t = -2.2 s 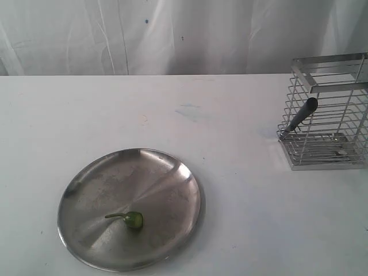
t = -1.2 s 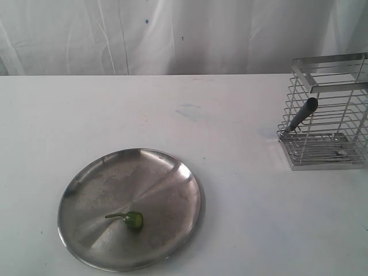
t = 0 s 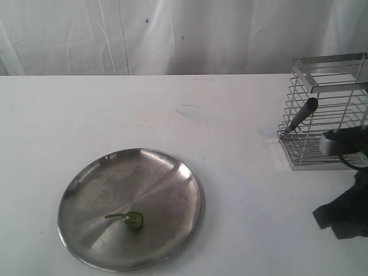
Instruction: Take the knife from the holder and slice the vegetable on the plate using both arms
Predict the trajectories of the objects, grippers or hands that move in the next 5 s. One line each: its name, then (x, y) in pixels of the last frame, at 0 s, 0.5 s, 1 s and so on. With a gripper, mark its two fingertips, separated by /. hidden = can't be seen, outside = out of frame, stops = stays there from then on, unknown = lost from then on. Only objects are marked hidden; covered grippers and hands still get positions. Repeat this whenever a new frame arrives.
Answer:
black-handled knife: (299, 118) (299, 118) (299, 118) (299, 118) (299, 118) (296, 119) (300, 116) (321, 102) (315, 87) (264, 92) (248, 114)
wire knife holder: (328, 114) (328, 114) (328, 114) (328, 114) (328, 114) (323, 111) (320, 108) stops
robot's right gripper: (336, 231)/(336, 231) (284, 223)/(296, 218) (273, 194)/(305, 186) (293, 122)/(331, 123) (285, 118)/(312, 120) (294, 117)/(310, 118) (299, 112)/(311, 112) (324, 111)/(337, 110) (350, 80)/(364, 79) (285, 83)/(296, 85) (260, 123)/(266, 128)

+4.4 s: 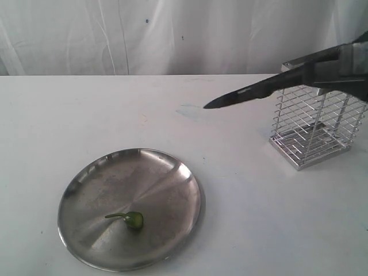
black-handled knife: (267, 87) (251, 109) (236, 131) (252, 129) (235, 135) (235, 134) (219, 131) (197, 133) (195, 134) (196, 134) (193, 138)
robot's right gripper: (302, 75)/(314, 75) (260, 113)/(266, 118) (266, 135)/(274, 138) (274, 135)/(283, 134) (252, 133)/(261, 135) (252, 133)/(261, 136) (231, 129)/(237, 133) (227, 130)/(234, 133) (225, 131)/(232, 132) (224, 131)/(231, 132) (221, 140)/(227, 141)

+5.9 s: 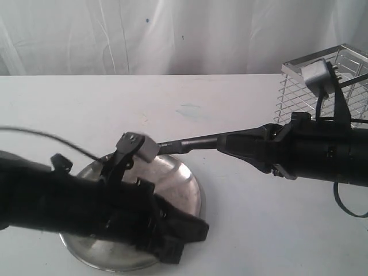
black-handled knife: (187, 145) (188, 144) (191, 148) (195, 145) (201, 143) (210, 145) (218, 148) (215, 146) (182, 141) (152, 159) (176, 144)
robot's left gripper: (201, 229)/(203, 230) (211, 188)/(213, 189) (211, 169)/(213, 170) (205, 157)/(207, 158) (203, 156)/(205, 157) (208, 159)/(210, 159) (172, 144)/(175, 145) (67, 104)/(69, 105) (85, 84)/(87, 84) (81, 139)/(83, 140) (132, 141)/(132, 143)
robot's right gripper: (217, 142)/(223, 142) (218, 142)/(225, 142) (221, 142)/(227, 142) (225, 159)/(232, 159) (207, 183)/(214, 183) (206, 197)/(213, 196) (213, 198)/(220, 197) (210, 201)/(218, 199) (174, 198)/(184, 194) (150, 218)/(161, 217) (186, 193)/(197, 191)

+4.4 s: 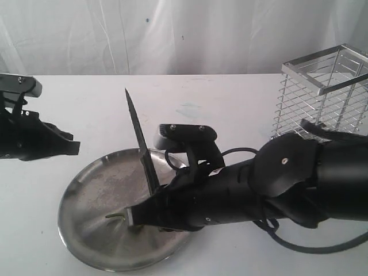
black-handled knife: (147, 162) (171, 147) (196, 132) (217, 121) (224, 126) (232, 130) (237, 133) (235, 130) (235, 130) (231, 144) (183, 166)
small green pepper: (131, 219) (131, 219) (131, 219) (131, 219) (132, 219) (132, 218) (135, 214) (138, 193) (139, 180) stops
robot's left gripper: (69, 137)/(71, 137) (127, 130)/(128, 131) (146, 193)/(151, 212) (146, 189)/(149, 224) (137, 205)/(138, 243) (134, 200)/(137, 234) (140, 203)/(142, 223) (141, 172)/(148, 188) (138, 162)/(151, 187) (115, 88)/(129, 105) (125, 129)/(127, 129)
robot's right gripper: (146, 213)/(157, 211) (167, 216)/(178, 212) (237, 201)/(248, 198) (236, 166)/(246, 165) (240, 166)/(250, 164) (241, 170)/(251, 169) (241, 173)/(251, 171) (238, 167)/(248, 166) (238, 169)/(249, 168) (238, 186)/(248, 184) (163, 234)/(175, 231)

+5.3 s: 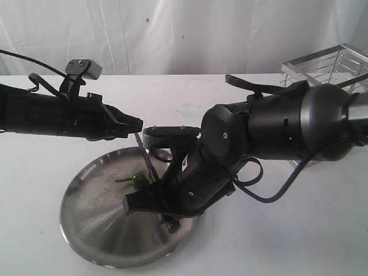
black-handled knife: (155, 179) (158, 187) (153, 198) (152, 201) (152, 201) (152, 201) (152, 201) (151, 202) (149, 202) (149, 202) (151, 205)
robot's left gripper: (142, 124)/(143, 124) (135, 121)/(137, 121) (149, 138)/(150, 138) (154, 151)/(155, 152) (155, 153)/(156, 154) (152, 154)/(153, 155) (154, 159)/(155, 160) (149, 167)/(150, 168) (148, 167)/(149, 167) (143, 169)/(144, 169) (142, 172)/(143, 173)
robot's right gripper: (158, 222)/(169, 220) (161, 230)/(172, 227) (153, 241)/(164, 239) (153, 241)/(164, 239) (153, 241)/(164, 239) (153, 241)/(164, 240) (153, 241)/(164, 240) (152, 241)/(163, 239) (152, 241)/(163, 239) (152, 241)/(163, 239) (159, 244)/(170, 242)

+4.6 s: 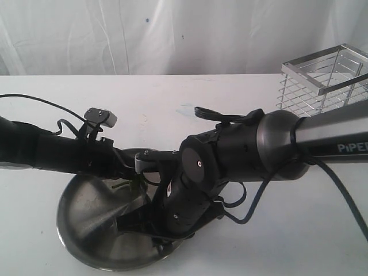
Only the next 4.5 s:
black-handled knife: (148, 202) (151, 206) (155, 207) (157, 205) (158, 204) (158, 207) (168, 211) (175, 214) (183, 218) (190, 221)
small green pepper: (135, 183) (135, 185) (140, 185) (142, 184) (141, 183) (141, 185) (142, 188) (150, 188) (158, 189) (167, 189)
round steel plate: (128, 209) (129, 209) (129, 209) (130, 209) (131, 209) (131, 209) (131, 209) (136, 210) (140, 211) (145, 212)
robot's left gripper: (142, 170)/(143, 171) (142, 173)/(143, 173) (141, 173)/(142, 174) (137, 166)/(138, 167) (150, 157)/(151, 157) (152, 173)/(153, 173) (152, 180)/(153, 180) (154, 181)/(156, 181) (149, 158)/(150, 158) (151, 147)/(153, 147)
robot's right gripper: (152, 242)/(163, 240) (160, 246)/(171, 243) (164, 249)/(176, 246) (167, 246)/(178, 243) (167, 246)/(178, 242) (168, 247)/(179, 244) (188, 251)/(199, 246) (190, 254)/(202, 248) (211, 269)/(222, 263) (208, 268)/(219, 262)

